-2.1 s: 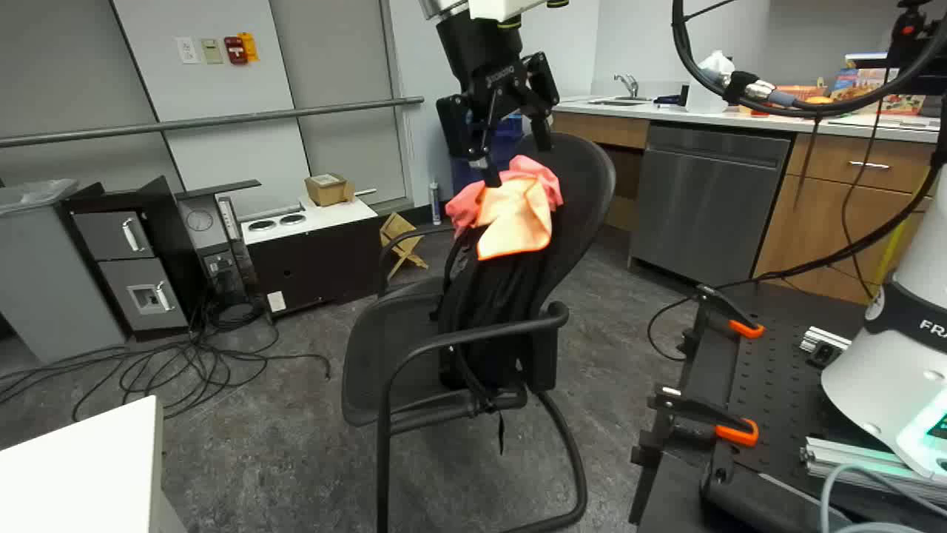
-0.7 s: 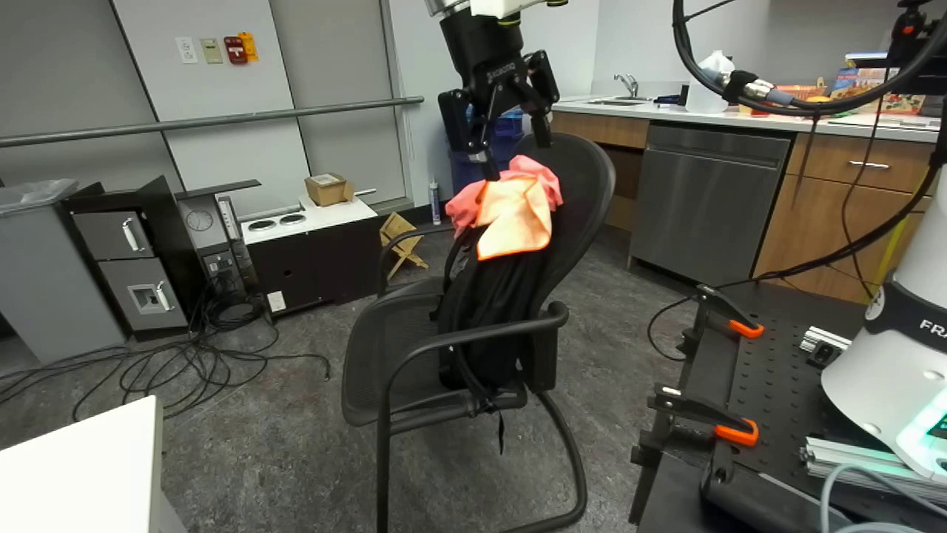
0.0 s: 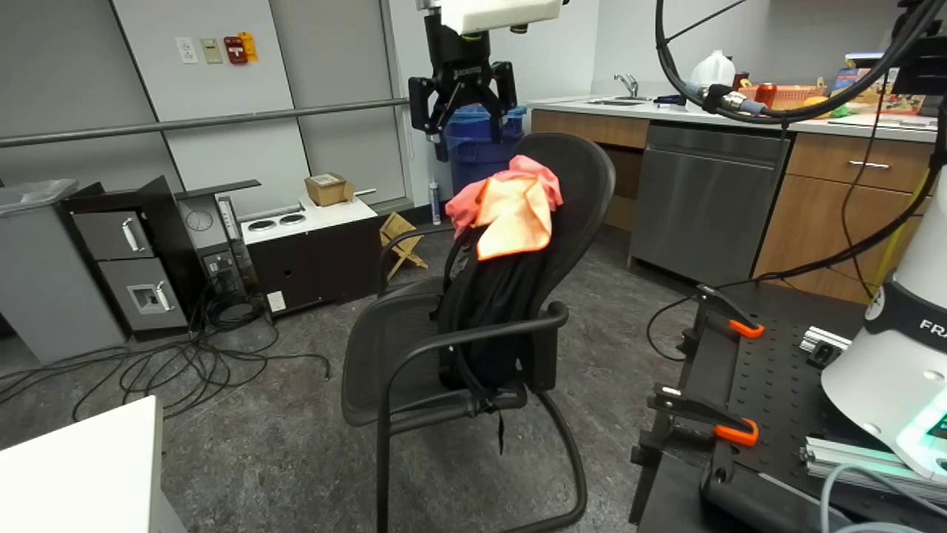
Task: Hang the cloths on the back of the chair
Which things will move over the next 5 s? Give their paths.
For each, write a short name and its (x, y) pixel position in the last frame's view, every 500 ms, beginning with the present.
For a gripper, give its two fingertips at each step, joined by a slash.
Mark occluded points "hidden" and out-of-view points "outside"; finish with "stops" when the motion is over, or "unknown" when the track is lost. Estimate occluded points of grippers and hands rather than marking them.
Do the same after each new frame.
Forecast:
light orange cloth: (513, 216) (513, 216) (513, 216) (513, 216) (513, 216) (513, 216) (517, 210) (530, 185) (549, 169) (567, 154) (580, 159)
gripper: (495, 143)/(445, 159) (498, 165)/(454, 180) (522, 176)/(481, 191) (539, 182)/(500, 196) (550, 188)/(512, 203) (540, 197)/(524, 203) (531, 191)/(530, 192) (542, 155)/(541, 155) (566, 126)/(565, 126) (585, 114)/(584, 114) (605, 123)/(604, 123)

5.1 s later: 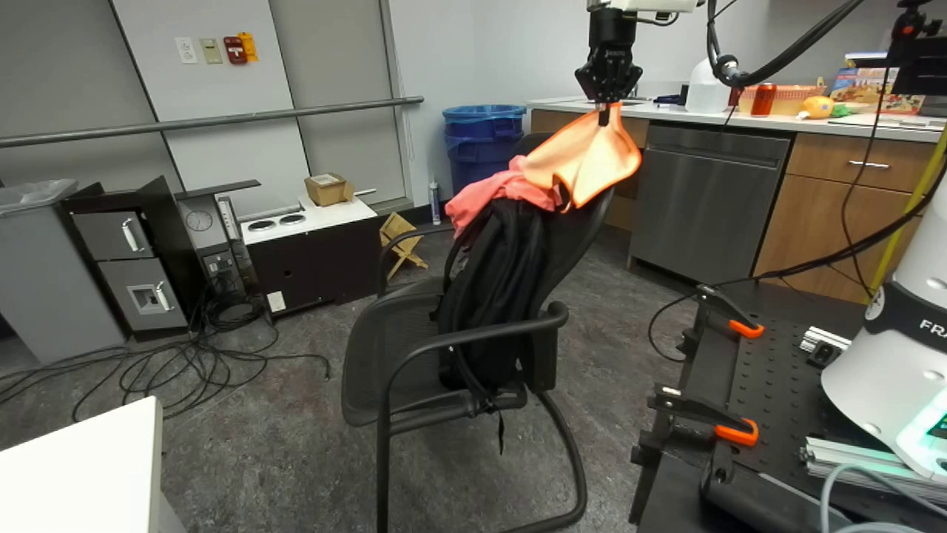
gripper: (607, 125)/(606, 125) (618, 138)/(616, 138) (640, 135)/(616, 141) (658, 120)/(617, 133) (671, 125)/(630, 141) (671, 124)/(630, 141) (671, 117)/(630, 133) (649, 105)/(607, 116) (595, 86)/(554, 89) (545, 105)/(506, 106) (526, 134)/(489, 138)

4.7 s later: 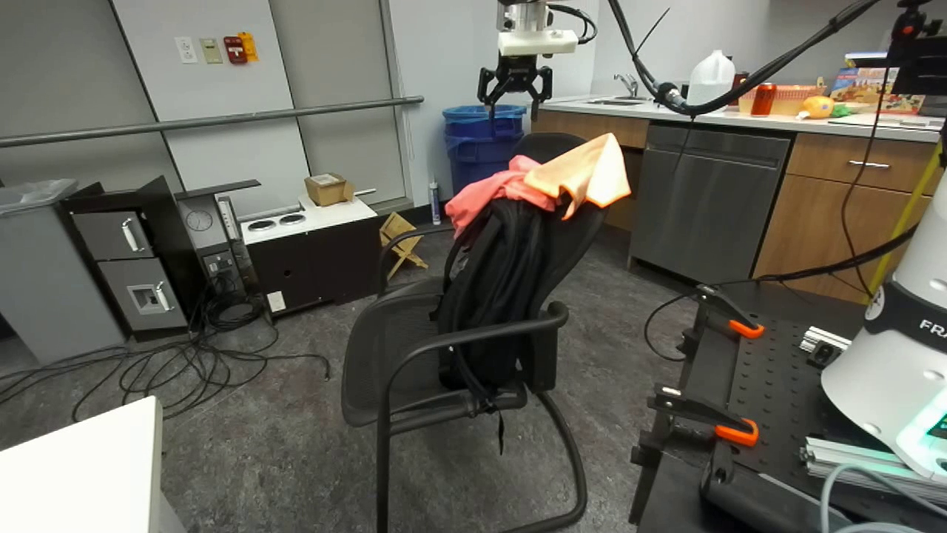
coral pink cloth: (503, 192) (503, 192) (503, 192) (503, 192) (503, 192) (503, 191) (504, 173) (512, 136) (521, 105) (539, 104) (551, 122)
gripper: (533, 120)/(495, 122) (525, 147)/(490, 152) (533, 166)/(500, 175) (538, 168)/(505, 178) (541, 163)/(510, 172) (535, 172)/(522, 175) (518, 134)/(516, 135) (515, 60)/(513, 60) (537, 8)/(535, 8) (570, 4)/(568, 3) (595, 68)/(593, 67)

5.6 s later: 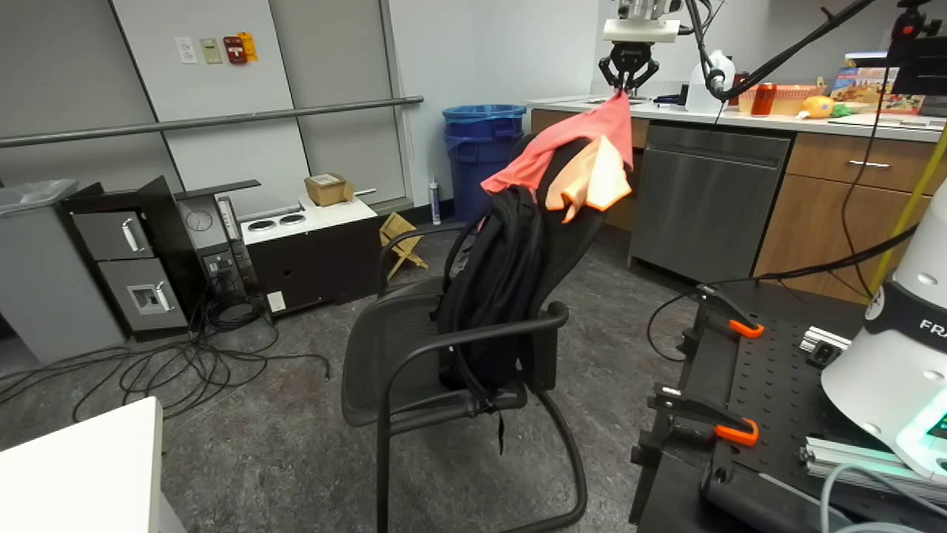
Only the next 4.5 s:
coral pink cloth: (565, 145) (570, 152) (550, 161) stops
gripper: (623, 103)/(621, 103) (644, 122)/(642, 122) (663, 130)/(646, 131) (670, 115)/(633, 116) (664, 86)/(624, 84) (655, 64)/(616, 58) (657, 49)/(618, 40) stops

